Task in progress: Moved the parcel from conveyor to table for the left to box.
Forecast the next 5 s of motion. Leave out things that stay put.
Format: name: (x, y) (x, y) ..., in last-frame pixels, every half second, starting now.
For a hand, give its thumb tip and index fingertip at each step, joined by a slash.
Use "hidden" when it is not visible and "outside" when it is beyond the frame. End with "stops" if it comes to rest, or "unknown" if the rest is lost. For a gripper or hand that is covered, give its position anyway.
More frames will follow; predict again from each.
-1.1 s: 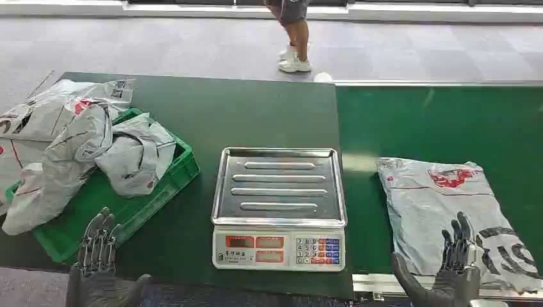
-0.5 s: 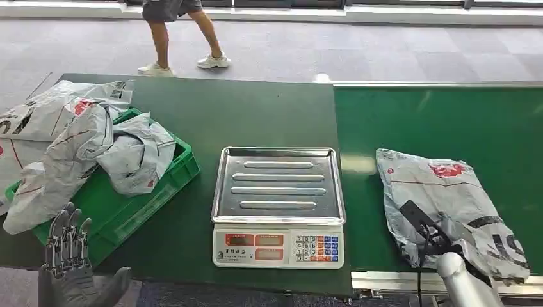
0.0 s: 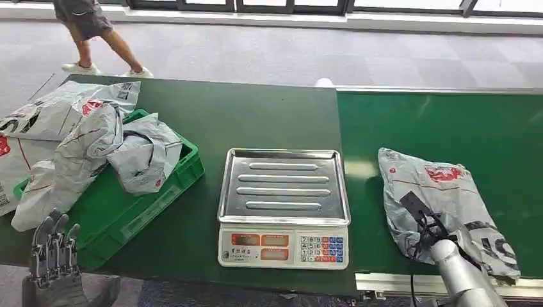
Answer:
grey plastic parcel with red and black print: (444, 212) (445, 174) (373, 135) (261, 170) (242, 178) (241, 180) (243, 182) (244, 183) (244, 183) (243, 183) (229, 180)
left robot hand: (115, 281)/(76, 227) (115, 286)/(76, 229) (115, 279)/(73, 226) (122, 275)/(81, 222) (124, 274)/(82, 222) (135, 273)/(89, 219) (146, 247)/(95, 186) (201, 206)/(176, 155) (286, 165)/(307, 140) (297, 194)/(322, 177) (278, 200)/(302, 194)
right robot hand: (419, 229)/(440, 220) (436, 188)/(457, 175) (384, 163)/(402, 146) (279, 180)/(281, 156) (259, 193)/(251, 153) (263, 197)/(244, 147) (280, 202)/(263, 150) (376, 201)/(377, 186) (521, 195)/(542, 243) (502, 202)/(541, 241) (476, 204)/(539, 231)

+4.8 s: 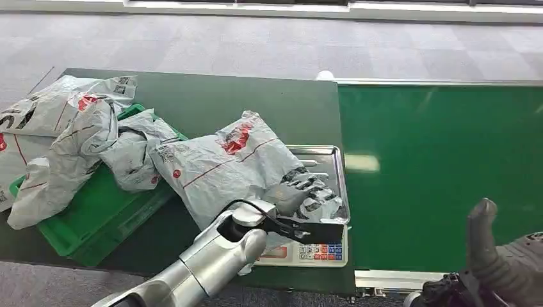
grey plastic parcel with red and black print: (240, 182) (211, 176) (199, 176) (196, 177) (191, 177) (165, 171) (140, 166) (102, 132) (87, 125) (88, 149) (88, 164)
digital scale with steel tray: (282, 208) (271, 197) stops
left robot hand: (288, 204)/(313, 197) (263, 194)/(285, 189) (255, 188)/(276, 181) (253, 187)/(274, 181) (248, 185)/(269, 178) (213, 170)/(233, 162) (178, 156)/(197, 145) (88, 110)/(88, 97) (41, 96)/(27, 81) (50, 134)/(37, 121) (56, 157)/(43, 145)
right robot hand: (486, 203)/(540, 237) (461, 207)/(539, 220) (459, 208)/(540, 220) (467, 206)/(540, 227) (469, 210)/(541, 232) (471, 217)/(542, 241) (472, 224)/(542, 250) (478, 230)/(542, 260) (480, 232)/(542, 260) (449, 224)/(523, 223) (431, 220)/(512, 201)

